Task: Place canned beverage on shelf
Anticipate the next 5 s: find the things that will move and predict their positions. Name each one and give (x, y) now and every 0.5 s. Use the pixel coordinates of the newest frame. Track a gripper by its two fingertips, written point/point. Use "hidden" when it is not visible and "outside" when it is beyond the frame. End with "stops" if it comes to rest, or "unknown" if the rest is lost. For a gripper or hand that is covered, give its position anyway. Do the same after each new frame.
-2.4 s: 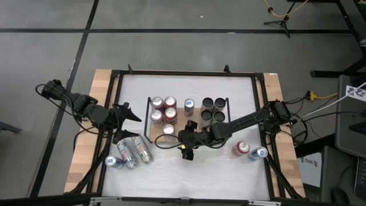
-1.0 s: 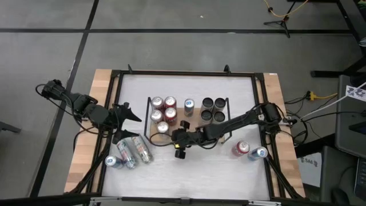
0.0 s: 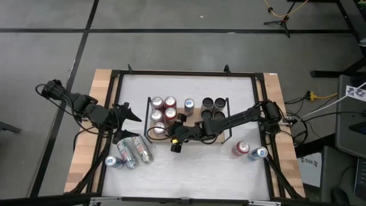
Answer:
robot's left gripper: (142, 122)/(139, 135) (142, 122)/(139, 135) (142, 122)/(139, 135) (139, 123)/(137, 136) (134, 122)/(134, 134) (136, 121)/(137, 133) (136, 121)/(137, 134) (137, 121)/(138, 134) (139, 127)/(139, 139) stops
robot's right gripper: (166, 134)/(167, 128) (164, 134)/(165, 127) (161, 135)/(163, 129) (163, 135)/(164, 129) (166, 139)/(166, 133) (197, 141)/(197, 136) (217, 156)/(218, 150) (215, 153)/(216, 148) (213, 151)/(215, 145) (217, 166)/(219, 156) (228, 167)/(230, 155)

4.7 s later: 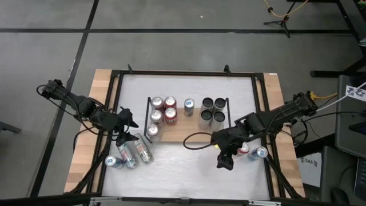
red soda can: (241, 149) hidden hidden hidden hidden hidden (241, 149) (241, 149) hidden (239, 153) (236, 160)
robot's right gripper: (217, 167)/(220, 157) (238, 160)/(242, 147) (242, 154)/(245, 141) (236, 159)/(239, 146) (236, 159)/(239, 142) (243, 153)/(246, 137) (245, 153)/(248, 138) (239, 154)/(243, 139) (237, 158)/(239, 144) stops

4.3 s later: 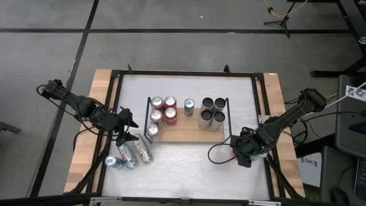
red soda can: (240, 151) (237, 157) (234, 163) (231, 170) (206, 175) (188, 149) (184, 132) stops
robot's right gripper: (238, 158)/(240, 143) (238, 158)/(239, 144) (239, 159)/(240, 148) (232, 172)/(233, 160) (209, 176)/(209, 163) (190, 153)/(189, 140) (185, 136)/(185, 124) stops

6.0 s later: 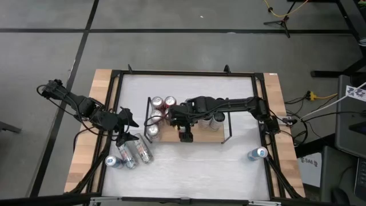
red soda can: (184, 131) (184, 131) (184, 131) (184, 131) (184, 131) (185, 131) (186, 132) (185, 132) (182, 132) (180, 132) (175, 131)
robot's left gripper: (139, 127)/(139, 139) (139, 126)/(140, 137) (141, 119)/(143, 131) stops
robot's right gripper: (180, 135)/(180, 120) (193, 136)/(192, 119) (209, 123)/(209, 104) (201, 137)/(201, 120) (187, 144)/(187, 129) (192, 149)/(192, 134) (191, 145)/(192, 130) (194, 145)/(196, 130) (191, 146)/(193, 131) (186, 147)/(188, 132) (181, 146)/(184, 132)

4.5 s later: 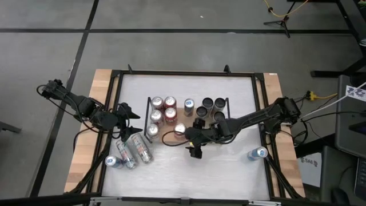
red soda can: (180, 132) (175, 131) (171, 131) (168, 132) stops
robot's right gripper: (186, 147)/(188, 132) (181, 146)/(184, 132) (176, 144)/(180, 130) (172, 143)/(176, 128) (174, 137)/(178, 121) (180, 127)/(185, 111) (185, 122)/(189, 108) (185, 128)/(189, 113) (188, 128)/(193, 114) (189, 133)/(193, 119) (188, 132)/(192, 117)

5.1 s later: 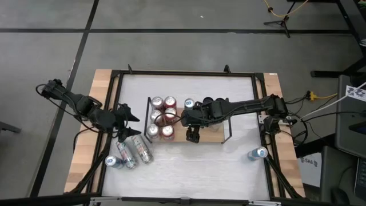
slim light blue can: (114, 163) (114, 163) hidden hidden hidden hidden hidden hidden hidden hidden (142, 190)
robot's left gripper: (140, 121)/(141, 132) (138, 129)/(140, 138) (126, 150)/(132, 158) (107, 160)/(118, 167) (104, 162)/(117, 168) (103, 159)/(116, 164) (106, 159)/(119, 163) (107, 159)/(119, 163) (109, 160)/(117, 163) (108, 164)/(116, 167) (118, 182)/(124, 187)
robot's right gripper: (187, 132)/(191, 117) (187, 142)/(188, 125) (187, 158)/(187, 141) (192, 177)/(189, 158) (193, 181)/(189, 162) (192, 181)/(189, 162) (192, 181)/(189, 162) (192, 181)/(189, 162) (192, 181)/(189, 162) (192, 181)/(189, 162) (195, 185)/(192, 166)

